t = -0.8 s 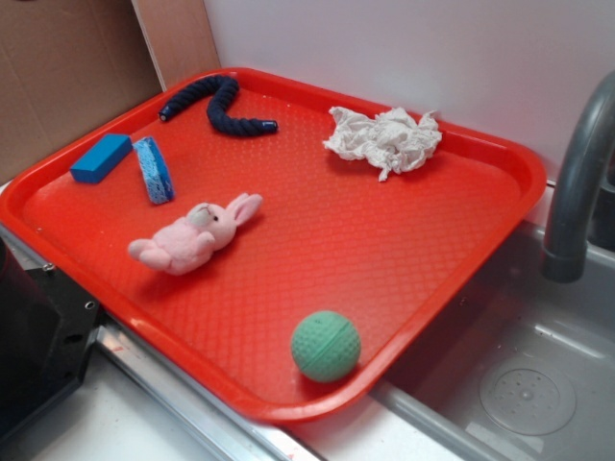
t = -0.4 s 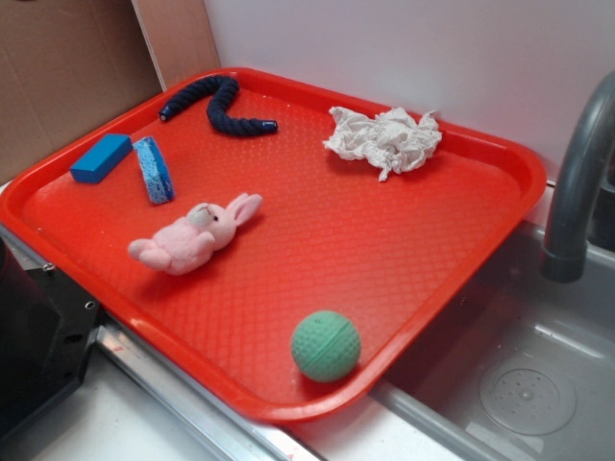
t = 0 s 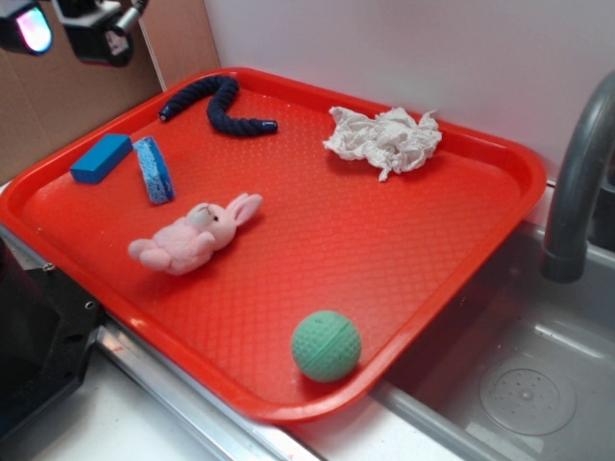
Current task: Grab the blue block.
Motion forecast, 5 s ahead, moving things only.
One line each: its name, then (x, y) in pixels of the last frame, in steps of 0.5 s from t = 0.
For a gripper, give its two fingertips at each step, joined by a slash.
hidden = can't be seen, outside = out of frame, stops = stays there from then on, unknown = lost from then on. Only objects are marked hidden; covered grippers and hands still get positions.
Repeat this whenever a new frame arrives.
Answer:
blue block: (101, 158) (101, 158) (101, 158) (101, 158) (111, 153) (124, 146) (134, 142) stops
blue sponge: (154, 170) (154, 170) (154, 170) (154, 170) (154, 170) (154, 170) (149, 187) (144, 205) stops
robot's right gripper: (46, 55)/(112, 63) (45, 117)/(114, 99) (48, 144)/(114, 125) (48, 145)/(113, 125) (45, 169)/(108, 151) (84, 159)/(145, 143) (110, 169)/(172, 153) (129, 174)/(190, 160) (83, 118)/(146, 101) (117, 125)/(172, 121) (128, 129)/(178, 133)

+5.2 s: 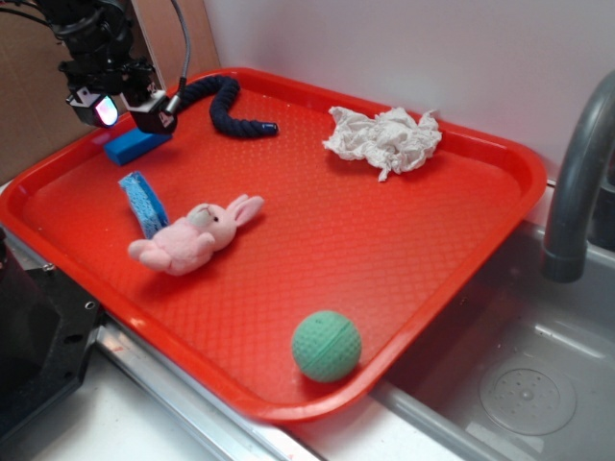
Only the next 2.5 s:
blue block: (137, 142) (137, 142) (147, 153) (143, 147) (118, 120) (60, 48)
robot's right gripper: (131, 124)/(177, 131) (134, 125)/(178, 136) (142, 152)/(187, 163) (147, 157)/(194, 165) (137, 143)/(177, 144) (54, 54)/(100, 44)

